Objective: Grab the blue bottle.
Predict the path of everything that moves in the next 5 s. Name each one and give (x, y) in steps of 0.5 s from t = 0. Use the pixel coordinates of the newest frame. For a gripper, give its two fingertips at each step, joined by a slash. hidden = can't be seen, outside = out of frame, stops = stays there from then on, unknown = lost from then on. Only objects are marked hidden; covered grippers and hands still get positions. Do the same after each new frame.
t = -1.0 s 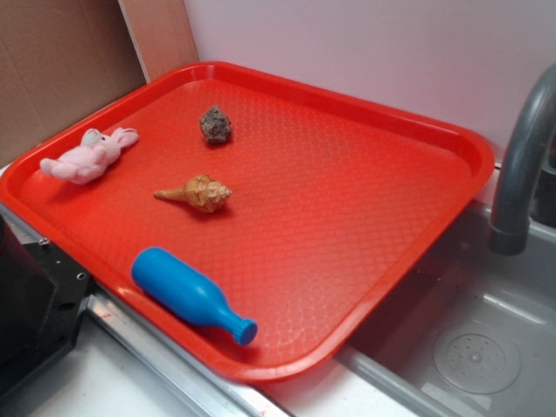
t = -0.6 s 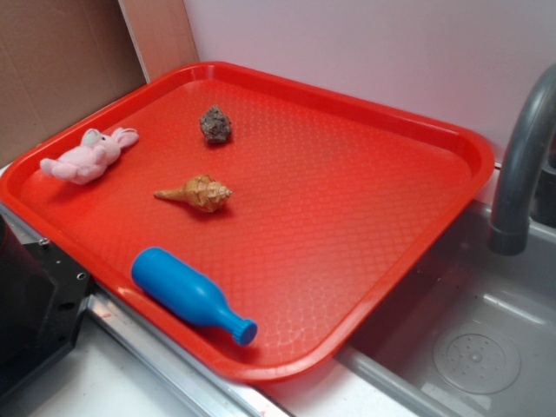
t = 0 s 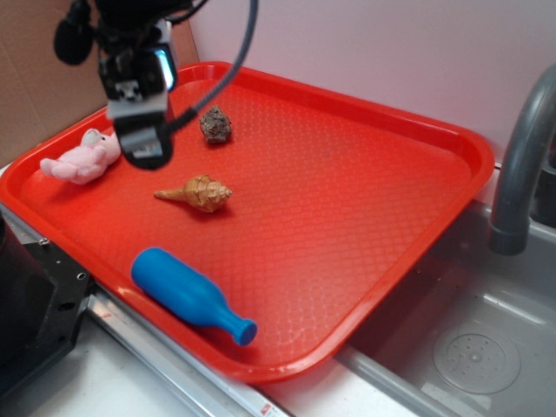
blue plastic bottle: (188, 293) (188, 293) (188, 293) (188, 293) (192, 291) (204, 285) (205, 285) (203, 285) (201, 287) (208, 282) (222, 271)
robot's right gripper: (166, 95)/(166, 145) (148, 166)/(87, 223) (144, 204)/(82, 259) (161, 229)/(98, 283) (200, 262)/(138, 312) (214, 249)/(161, 296) (198, 221)/(165, 256) (201, 223)/(146, 268) (211, 234)/(152, 280) (246, 271)/(177, 311) (228, 254)/(184, 289)

